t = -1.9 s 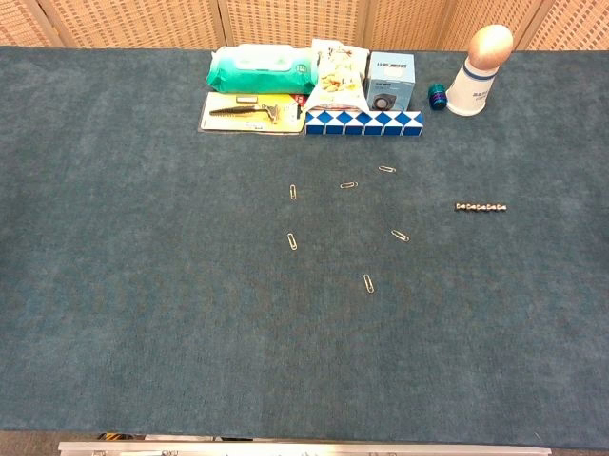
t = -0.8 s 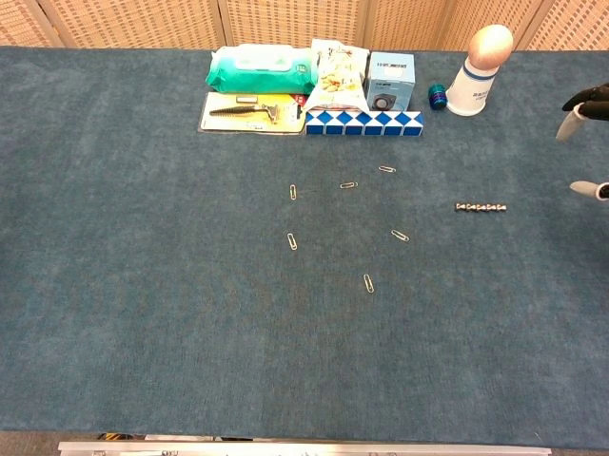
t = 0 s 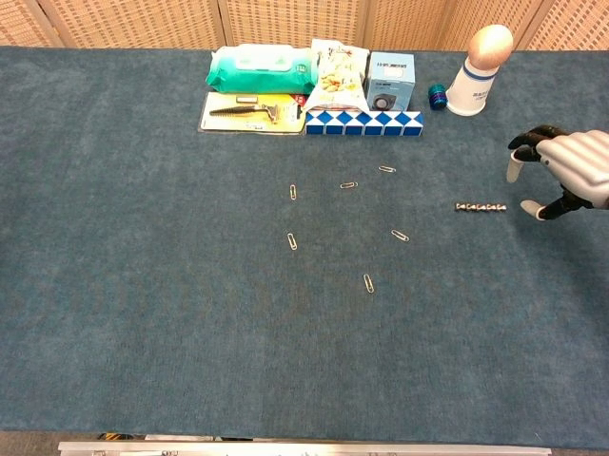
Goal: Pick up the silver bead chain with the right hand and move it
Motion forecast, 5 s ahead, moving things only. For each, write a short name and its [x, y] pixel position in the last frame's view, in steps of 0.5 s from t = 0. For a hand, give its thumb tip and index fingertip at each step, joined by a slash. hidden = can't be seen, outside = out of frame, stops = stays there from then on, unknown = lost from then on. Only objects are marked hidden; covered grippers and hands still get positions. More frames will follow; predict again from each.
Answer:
silver bead chain: [481, 207] [481, 207] [481, 207] [481, 207] [481, 207] [481, 207] [481, 207] [480, 208] [477, 206] [469, 200] [446, 212]
five-fingered robot hand: [522, 204]/[511, 180] [520, 212]/[511, 195] [509, 214]/[501, 197] [502, 214]/[494, 199] [499, 213]/[493, 201] [497, 213]/[491, 202] [496, 213]/[492, 202] [495, 212]/[492, 202] [494, 208]/[490, 199] [487, 200]/[482, 191] [465, 210]/[460, 201]

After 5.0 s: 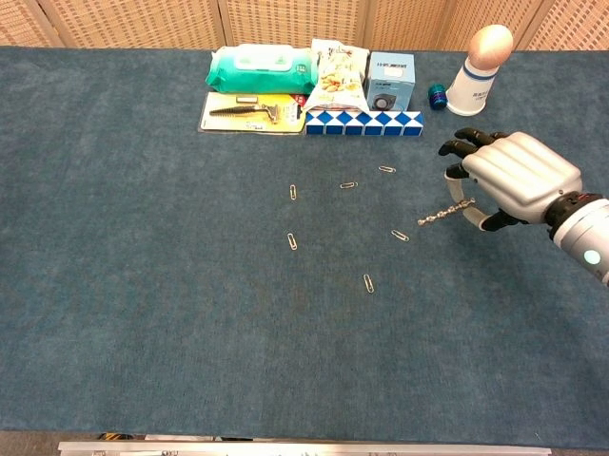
silver bead chain: [446, 212] [433, 217] [423, 206] [425, 169] [415, 157] [401, 159] [382, 164] [374, 169] [383, 166] [422, 176] [444, 194]
metal paper clip: [401, 236] [401, 230] [398, 215] [399, 176] [392, 165] [378, 165] [359, 173] [354, 179] [362, 177] [400, 187] [420, 192]
metal paper clip: [387, 169] [387, 169] [387, 169] [387, 169] [387, 169] [380, 168] [361, 176] [356, 181] [364, 178] [402, 188] [422, 195]
metal paper clip: [349, 185] [349, 185] [349, 185] [349, 185] [349, 185] [349, 185] [349, 185] [351, 187] [365, 184] [403, 195] [418, 200]
five-fingered robot hand: [465, 210]/[460, 201] [451, 215]/[445, 206] [442, 204]/[436, 196] [442, 168]/[437, 159] [430, 155]/[425, 146] [416, 157]/[411, 149] [394, 162]/[389, 154] [387, 167]/[381, 158] [397, 163]/[391, 154] [436, 174]/[430, 165] [459, 198]/[425, 144]

